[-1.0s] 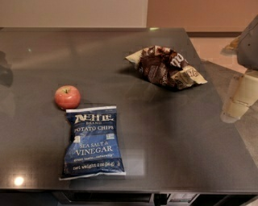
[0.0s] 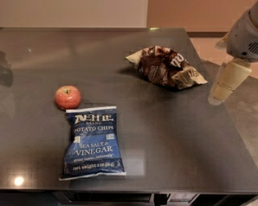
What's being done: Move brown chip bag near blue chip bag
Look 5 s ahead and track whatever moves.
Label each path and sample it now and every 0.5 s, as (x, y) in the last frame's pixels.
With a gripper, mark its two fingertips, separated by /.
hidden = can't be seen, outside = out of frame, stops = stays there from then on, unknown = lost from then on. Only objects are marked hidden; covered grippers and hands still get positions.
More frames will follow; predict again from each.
brown chip bag: (165, 68) (165, 68) (165, 68) (165, 68) (164, 71) (163, 73) (164, 74) (164, 76) (160, 79) (155, 87) (153, 95)
robot gripper: (214, 103)/(216, 45) (199, 91)/(209, 42) (185, 89)/(200, 45) (176, 89)/(190, 52) (174, 86)/(183, 63) (173, 83)/(178, 71) (175, 78)/(177, 73) (171, 78)/(173, 73) (166, 79)/(168, 74) (160, 84)/(162, 79) (158, 90)/(161, 79)

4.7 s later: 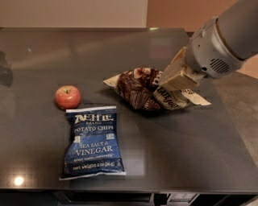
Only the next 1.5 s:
brown chip bag: (153, 89) (153, 98) (153, 107) (153, 113)
robot gripper: (158, 86)/(160, 81) (158, 92)/(161, 78) (159, 98)/(162, 76) (159, 103)/(162, 74)

